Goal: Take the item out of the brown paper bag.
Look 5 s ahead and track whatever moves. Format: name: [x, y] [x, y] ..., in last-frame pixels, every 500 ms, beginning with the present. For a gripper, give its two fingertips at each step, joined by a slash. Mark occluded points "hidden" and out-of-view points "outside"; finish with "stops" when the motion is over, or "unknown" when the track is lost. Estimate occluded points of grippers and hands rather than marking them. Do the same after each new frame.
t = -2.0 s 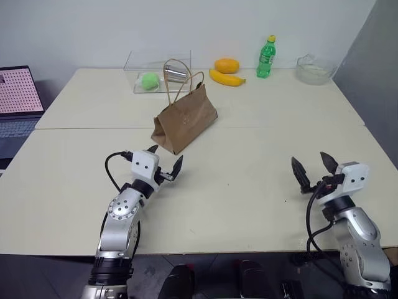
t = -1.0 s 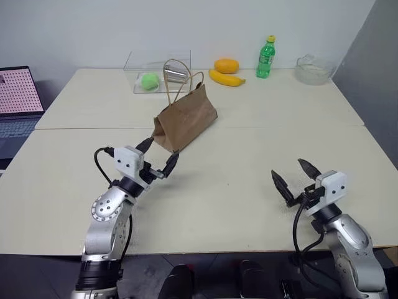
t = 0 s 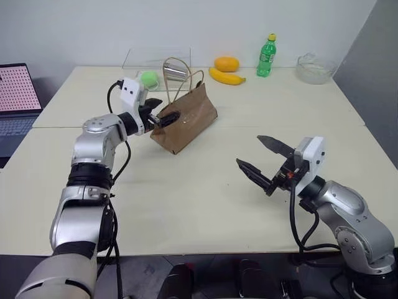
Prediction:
brown paper bag: [185, 120] [185, 119] [185, 118] [185, 117] [182, 110] [189, 112] [198, 118] [207, 124] [205, 126] [203, 128] [202, 128]
left gripper: [163, 101]/[180, 113] [166, 85]/[185, 95] [169, 76]/[185, 85] [173, 73]/[175, 75] [185, 57]/[187, 60] [194, 57]/[196, 58] [203, 66]/[205, 67] [211, 75]/[213, 77] [206, 80]/[210, 86] [200, 87]/[206, 97] [173, 96]/[188, 115]
right gripper: [257, 136]/[236, 159] [251, 138]/[231, 164] [247, 139]/[228, 167] [245, 141]/[226, 168] [246, 144]/[228, 173] [255, 147]/[235, 174] [265, 147]/[243, 172] [274, 147]/[250, 170] [273, 145]/[249, 168] [272, 144]/[247, 167] [269, 137]/[245, 159]

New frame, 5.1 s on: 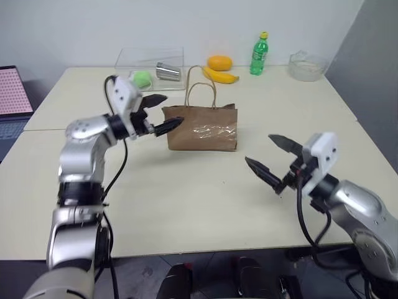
brown paper bag: [202, 128] [203, 128] [200, 133] [198, 158] [204, 158] [203, 158] [203, 158] [203, 158] [204, 155] [205, 149] [206, 148]
left gripper: [168, 97]/[184, 118] [157, 129]/[181, 146] [157, 136]/[182, 156] [142, 172]/[163, 196] [154, 161]/[167, 192] [176, 171]/[178, 204] [198, 181]/[192, 214] [209, 180]/[204, 207] [219, 167]/[218, 171] [224, 148]/[222, 152] [222, 144]/[220, 147]
right gripper: [268, 135]/[245, 157] [250, 82]/[249, 85] [224, 112]/[224, 115] [222, 155]/[221, 158] [231, 161]/[225, 189] [238, 188]/[231, 215] [240, 198]/[232, 225] [240, 202]/[232, 229] [231, 198]/[223, 225] [212, 188]/[205, 210] [207, 190]/[203, 200]

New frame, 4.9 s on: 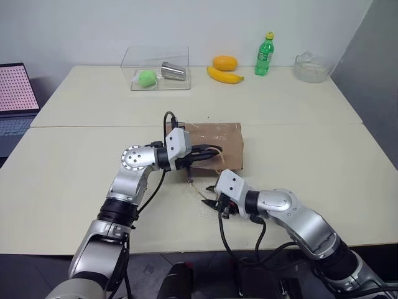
brown paper bag: [205, 149] [208, 144] [209, 140] [208, 133] [208, 148] [208, 148] [210, 154] [209, 154] [205, 145] stops
red ketchup bottle: hidden hidden [205, 143] [203, 142] [202, 148] [201, 148] [199, 154] [199, 153] [198, 148] stops
left gripper: [223, 148]/[220, 152] [218, 125]/[220, 127] [218, 67]/[219, 70] [224, 72]/[225, 74] [236, 99]/[237, 102] [229, 98]/[230, 101] [227, 95]/[228, 97] [226, 92]/[228, 95] [223, 93]/[225, 96] [217, 87]/[218, 89] [215, 86]/[216, 88]
right gripper: [206, 188]/[201, 201] [212, 195]/[210, 197] [218, 198]/[216, 200] [218, 188]/[213, 197] [239, 173]/[228, 200] [203, 147]/[200, 158] [203, 145]/[199, 164] [198, 145]/[195, 163] [196, 138]/[193, 158] [203, 140]/[201, 156] [196, 138]/[195, 157]

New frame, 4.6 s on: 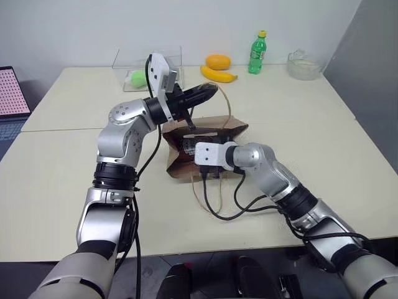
brown paper bag: [205, 147] [203, 147] [201, 146] [201, 145] [201, 143] [200, 144] [200, 145] [200, 146] [196, 136] stops
left gripper: [217, 87]/[218, 89] [215, 85]/[216, 88] [213, 84]/[214, 87] [212, 84]/[214, 86] [209, 82]/[210, 84] [207, 79]/[208, 82] [208, 79]/[209, 82] [210, 80]/[211, 82] [211, 81]/[212, 83] [205, 74]/[206, 77] [203, 78]/[204, 80]
right gripper: [198, 138]/[197, 157] [195, 138]/[194, 156] [192, 137]/[192, 156] [192, 136]/[192, 154] [196, 136]/[194, 152] [195, 137]/[194, 152] [190, 138]/[189, 156] [193, 138]/[194, 155] stops

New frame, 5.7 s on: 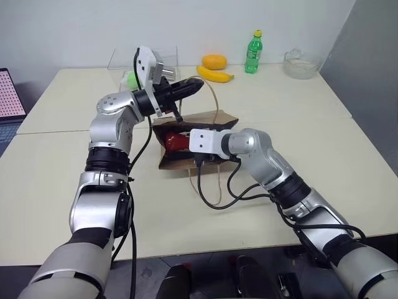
brown paper bag: [195, 140] [195, 140] [196, 139] [197, 135] [197, 133] [198, 133] [198, 133] [198, 132] [200, 125] [201, 121] [201, 119]
red ketchup bottle: [190, 141] [189, 138] [185, 138] [190, 118] [251, 99] [285, 124] [281, 146] [279, 155] stops
left gripper: [203, 80]/[204, 83] [204, 79]/[206, 81] [206, 76]/[207, 79] [205, 76]/[206, 78] [204, 77]/[205, 79] [205, 77]/[206, 79] [204, 77]/[206, 80] [198, 72]/[206, 79] [183, 59]/[200, 73] [175, 64]/[194, 85] [169, 89]/[182, 113]
right gripper: [197, 135]/[195, 149] [197, 132]/[195, 148] [195, 131]/[193, 150] [205, 116]/[201, 139] [268, 101]/[258, 122] [298, 123]/[291, 138] [285, 137]/[276, 158] [263, 137]/[246, 167] [259, 127]/[241, 154] [255, 123]/[237, 149] [253, 128]/[234, 152]

